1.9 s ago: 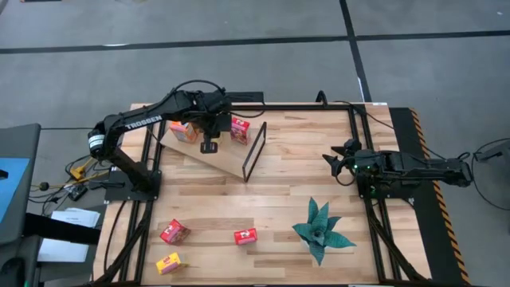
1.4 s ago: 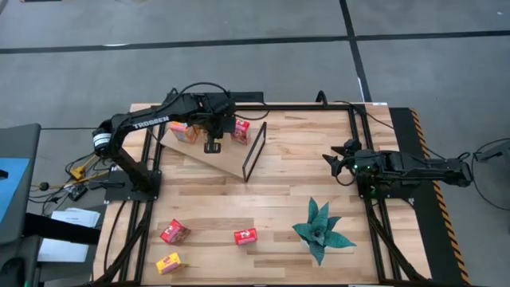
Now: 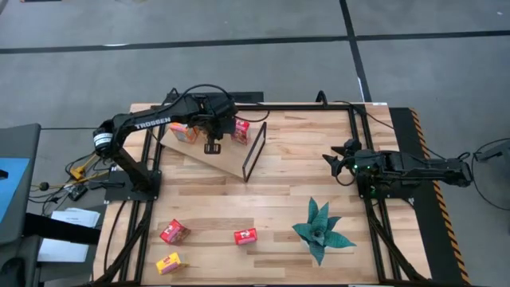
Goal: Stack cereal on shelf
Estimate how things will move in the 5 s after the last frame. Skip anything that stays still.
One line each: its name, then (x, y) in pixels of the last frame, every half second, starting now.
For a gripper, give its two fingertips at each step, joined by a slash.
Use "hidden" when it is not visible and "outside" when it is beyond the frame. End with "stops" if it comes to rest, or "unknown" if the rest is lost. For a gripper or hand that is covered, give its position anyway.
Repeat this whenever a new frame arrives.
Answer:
robot's left gripper: (222, 133)/(222, 133) (220, 129)/(220, 129) (220, 127)/(220, 127) (219, 147)/(219, 147) (197, 201)/(197, 212) (184, 220)/(190, 234) (168, 221)/(179, 231) (173, 260)/(182, 271) (164, 258)/(171, 270) (168, 256)/(173, 270) (170, 256)/(175, 269)

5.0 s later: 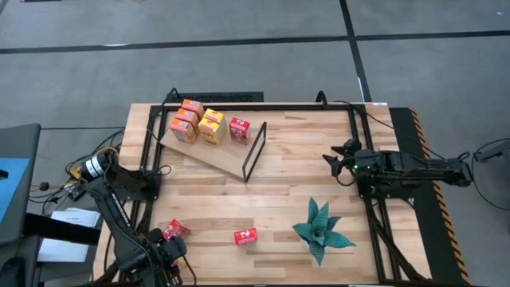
yellow cereal box: (171, 263) (173, 263) hidden hidden hidden hidden hidden (208, 137) (209, 140) stops
robot's left gripper: (170, 256)/(175, 269) (173, 260)/(177, 268) (192, 249)/(195, 257) (207, 203)/(207, 211) (214, 151)/(212, 159) (207, 141)/(203, 148) (206, 140)/(202, 146) stops

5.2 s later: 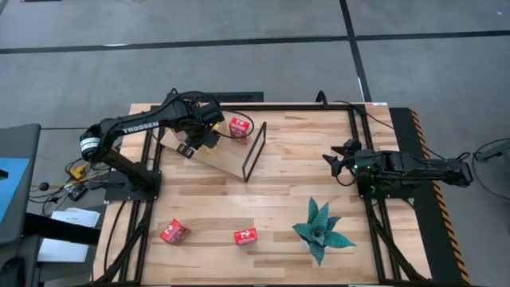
robot's left gripper: (206, 136)/(202, 142) (207, 133)/(201, 141) (208, 133)/(201, 143) (208, 121)/(204, 134) (217, 137)/(217, 138) (214, 142)/(214, 142) (213, 141)/(213, 141) (212, 137)/(212, 137) (213, 137)/(213, 137) (204, 173)/(204, 178) (182, 207)/(184, 219)

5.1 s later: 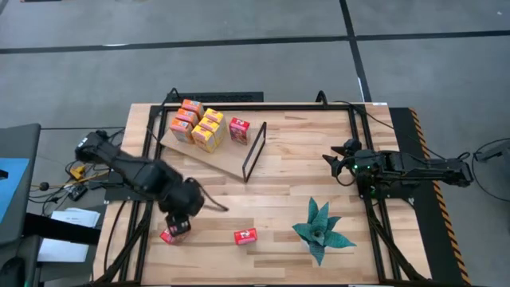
robot's left gripper: (177, 210)/(181, 222) (167, 212)/(177, 221) (169, 225)/(178, 233) (170, 226)/(179, 235) (169, 226)/(179, 236) (169, 230)/(180, 240) (165, 224)/(174, 235) (169, 233)/(178, 244) (169, 235)/(176, 244) (171, 235)/(176, 243) (181, 225)/(185, 233)

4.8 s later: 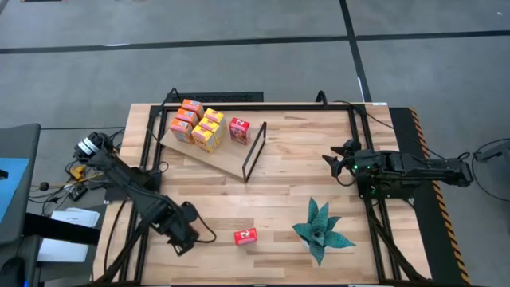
red cereal box: hidden (186, 224) (195, 205) (209, 182) (223, 156) (229, 145) (233, 143) stops
robot's left gripper: (177, 230)/(182, 238) (183, 218)/(187, 227) (191, 202)/(194, 209) (205, 181)/(207, 188) (219, 145)/(218, 154) (223, 139)/(220, 147) (228, 135)/(223, 142) stops

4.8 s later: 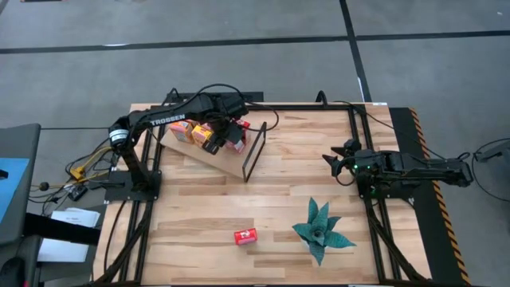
robot's left gripper: (231, 134)/(226, 141) (232, 134)/(226, 142) (233, 132)/(228, 141) (234, 132)/(229, 141) (234, 132)/(229, 141) (234, 134)/(230, 142) (235, 136)/(230, 145) (236, 135)/(231, 144) (237, 136)/(232, 145) (234, 132)/(228, 146) (233, 123)/(231, 137)

